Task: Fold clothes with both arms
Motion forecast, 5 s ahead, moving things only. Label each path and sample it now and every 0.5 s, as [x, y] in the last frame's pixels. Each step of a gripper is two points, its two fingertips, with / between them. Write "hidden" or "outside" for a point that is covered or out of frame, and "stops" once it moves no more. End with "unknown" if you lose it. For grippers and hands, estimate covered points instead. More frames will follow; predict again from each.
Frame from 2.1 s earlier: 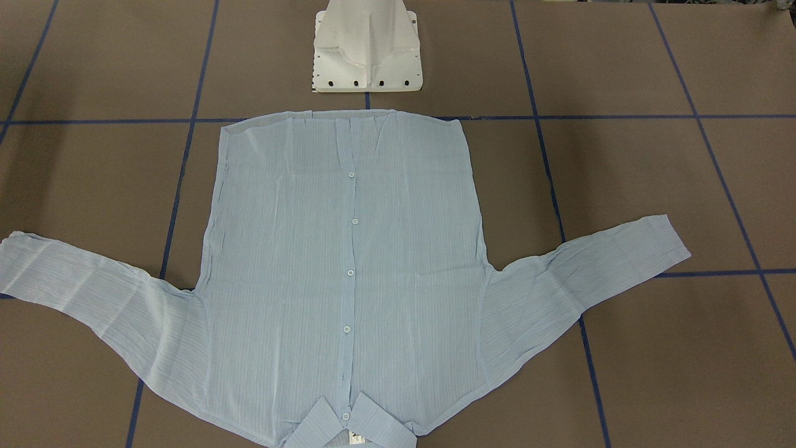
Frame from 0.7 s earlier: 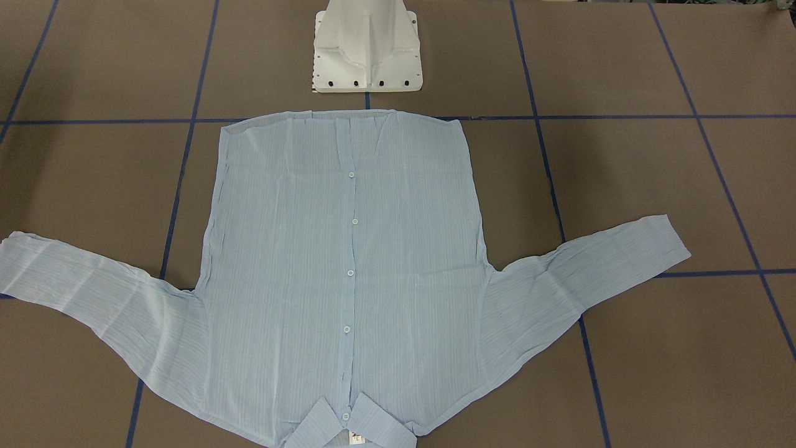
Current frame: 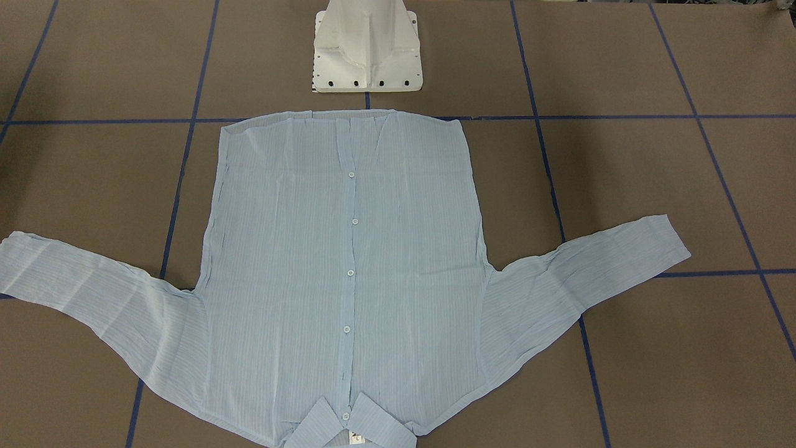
robot's right gripper: outside outside [9, 242]/outside [14, 235]/outside [25, 236]/outside [31, 236]/outside [36, 233]/[3, 239] [33, 232]/[0, 237] [28, 235]/outside [20, 238]/[5, 240] [10, 239]/[10, 239]

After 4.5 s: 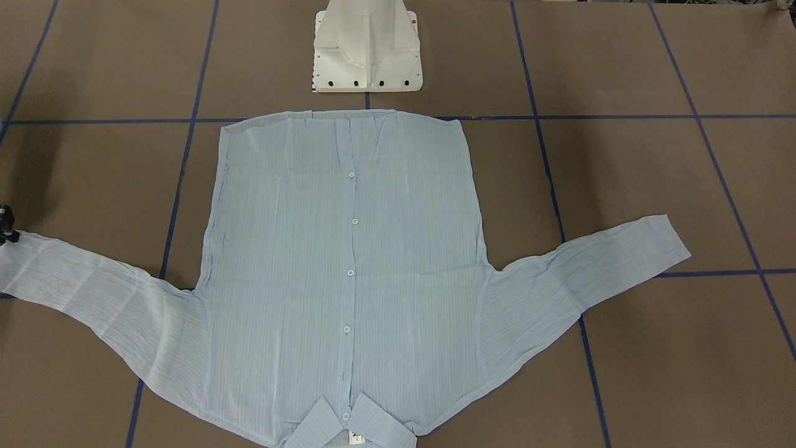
light blue button-up shirt: [342, 284] [342, 284] [342, 284] [344, 284] [360, 282] [376, 280] stops
robot's right gripper: [19, 238]/[6, 240] [9, 239]/[9, 239] [8, 238]/[8, 238] [67, 229]/[67, 229] [184, 227]/[184, 227] [275, 243]/[275, 243] [338, 250]/[338, 250] [402, 274]/[402, 274] [439, 266]/[434, 269] [453, 255]/[420, 274] [429, 254]/[385, 263]

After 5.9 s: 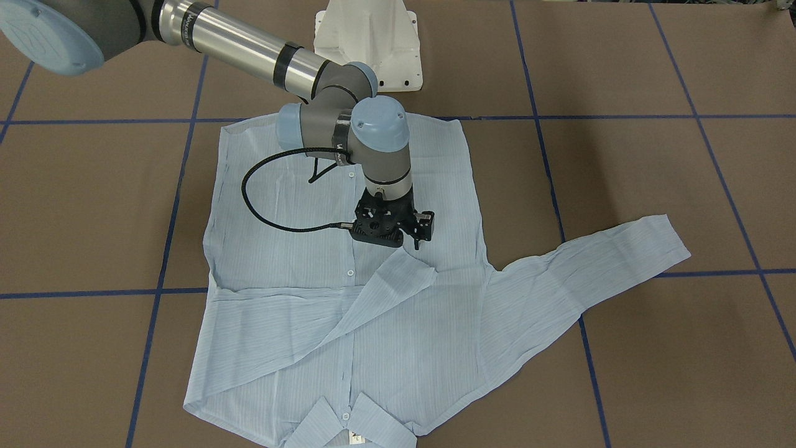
robot's left gripper: outside outside outside outside outside outside outside outside outside outside/[771, 223] [745, 227]/[711, 233]
robot's right gripper: [417, 247]/[381, 240] [411, 248]/[387, 243] [406, 252]/[385, 248] [403, 253]/[386, 249] [407, 252]/[407, 252] [427, 263]/[426, 263] [462, 277]/[436, 281] [480, 272]/[431, 280] [460, 288]/[410, 295] [373, 297]/[318, 306] [220, 294]/[161, 309]

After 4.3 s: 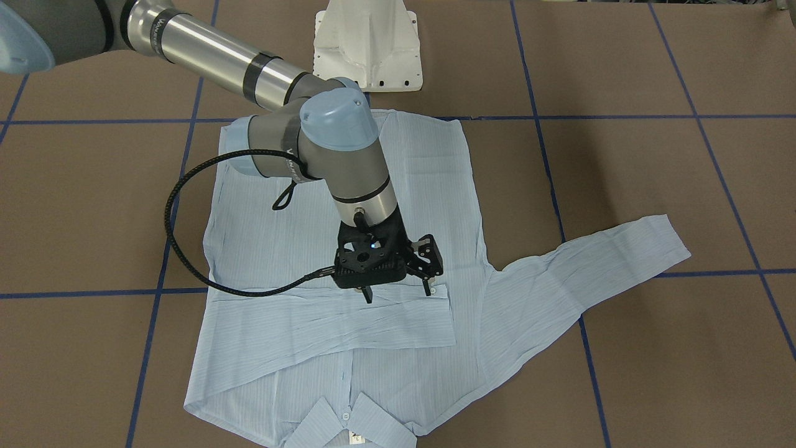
robot's left gripper: outside [779, 225]/[744, 228] [706, 225]/[674, 233] [680, 217]/[651, 224] [673, 214]/[647, 222] [677, 213]/[653, 220] [673, 213]/[651, 220] [674, 214]/[653, 220] [672, 215]/[654, 221] stops
robot's right gripper: [427, 293]/[374, 300] [288, 298]/[231, 310] [184, 291]/[124, 308] [175, 288]/[115, 305] [176, 288]/[117, 304] [182, 286]/[123, 302] stops

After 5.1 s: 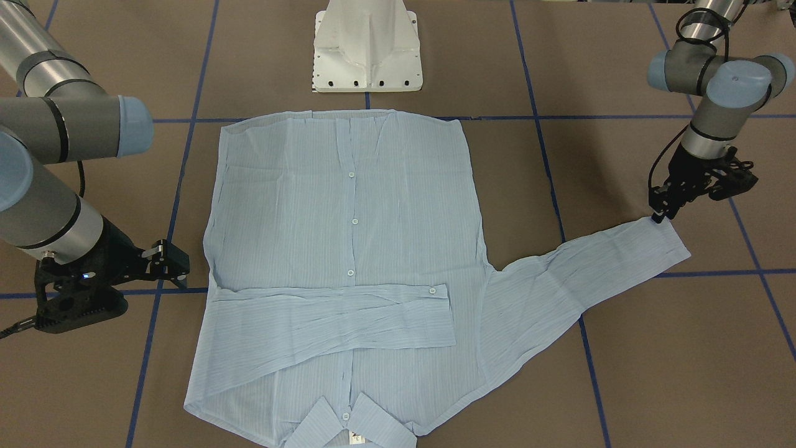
light blue button-up shirt: [379, 279] [379, 279] [378, 279] [376, 279] [375, 279] [365, 278] [355, 278] [345, 278] stops
robot's left gripper: [666, 217]/[654, 221] [662, 218]/[655, 220] [652, 216]/[652, 216] [633, 202]/[633, 202] [612, 219]/[612, 219] [566, 221]/[566, 221] [471, 215]/[471, 215] [411, 195]/[411, 195] [368, 208]/[367, 208] [304, 214]/[304, 214] [282, 213]/[259, 215]
robot's right gripper: [183, 285]/[125, 301] [180, 283]/[123, 300] [179, 283]/[121, 300] [168, 276]/[111, 292] [154, 267]/[97, 282] [105, 260]/[46, 277] [84, 259]/[24, 276] [82, 259]/[22, 276] [82, 259]/[22, 276] [85, 257]/[26, 274] [88, 257]/[29, 275]

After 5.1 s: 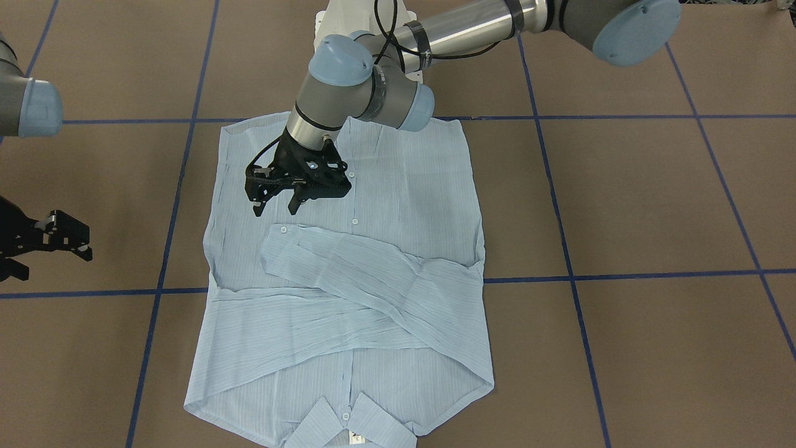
robot's left gripper: [287, 213]/[259, 214] [332, 207]/[289, 206] [414, 173]/[370, 170] [479, 143]/[434, 138] [501, 128]/[457, 123] [507, 129]/[464, 123] stops
robot's right gripper: [89, 256]/[30, 274] [97, 244]/[40, 261] [124, 210]/[70, 221] [166, 182]/[115, 190] [200, 166]/[153, 173] [235, 144]/[193, 150] [240, 131]/[201, 136] [240, 128]/[213, 132] [237, 130]/[216, 132] [233, 131]/[214, 134] [226, 131]/[223, 131]

